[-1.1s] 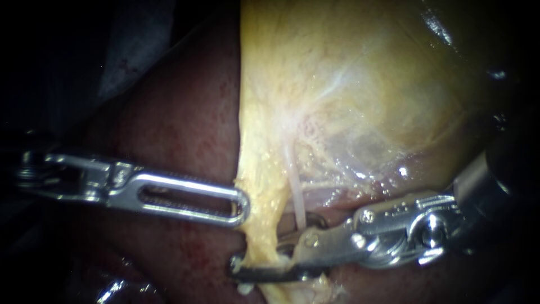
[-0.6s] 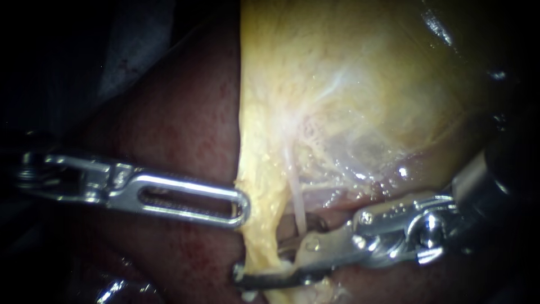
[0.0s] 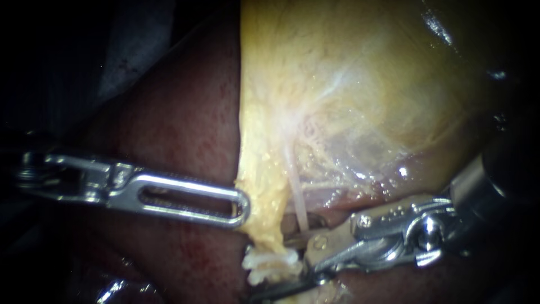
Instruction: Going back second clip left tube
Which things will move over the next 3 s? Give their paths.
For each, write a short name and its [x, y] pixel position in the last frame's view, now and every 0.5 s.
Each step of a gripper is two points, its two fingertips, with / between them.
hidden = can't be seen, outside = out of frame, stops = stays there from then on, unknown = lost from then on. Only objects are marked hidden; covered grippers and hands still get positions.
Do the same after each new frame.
white plastic clip: [271, 272] [265, 275] [270, 277] [269, 273] [271, 271] [278, 272] [286, 275]
white plastic clip: [270, 258] [262, 263] [267, 262] [268, 261] [268, 261] [277, 259] [287, 262]
yellow tissue tube: [266, 228] [263, 230] [265, 229] [266, 229] [266, 229] [276, 228] [295, 227]
left gripper: [249, 209]/[243, 206] [249, 209]/[243, 206] [249, 209]/[243, 206] [249, 209]/[243, 206] [250, 209]/[244, 205] [266, 206]/[260, 203] [291, 203]/[284, 201]
right gripper: [249, 252]/[246, 297] [234, 253]/[230, 301] [250, 239]/[243, 289] [290, 215]/[289, 268] [382, 143]/[386, 204] [394, 132]/[399, 193] [393, 134]/[398, 195]

